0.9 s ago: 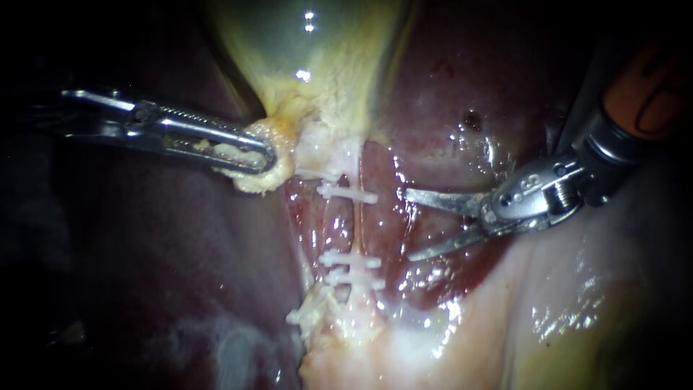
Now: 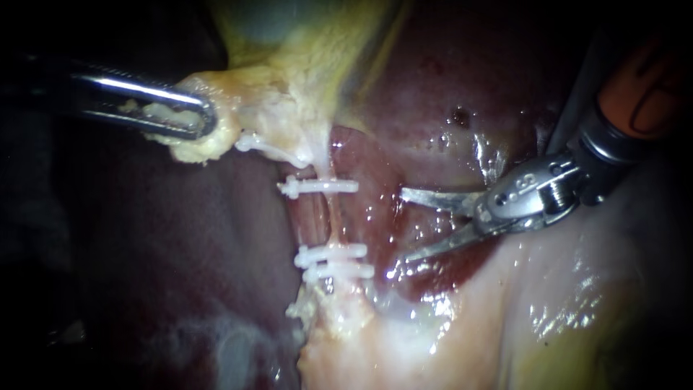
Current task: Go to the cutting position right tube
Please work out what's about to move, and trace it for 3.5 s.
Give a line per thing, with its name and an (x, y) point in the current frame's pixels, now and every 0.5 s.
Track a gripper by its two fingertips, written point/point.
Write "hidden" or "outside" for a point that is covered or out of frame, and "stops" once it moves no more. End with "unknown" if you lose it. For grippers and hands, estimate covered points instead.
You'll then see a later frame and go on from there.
thin tube with white clips: (332, 217) (332, 217) (332, 217) (332, 217) (330, 217) (327, 220) (319, 227) (312, 234)
right gripper: (402, 194)/(404, 258) (375, 188)/(368, 249) (342, 188)/(332, 245) (314, 191)/(300, 234) (295, 190)/(279, 229) (286, 193)/(272, 234) (272, 202)/(262, 252) (259, 212)/(251, 265)

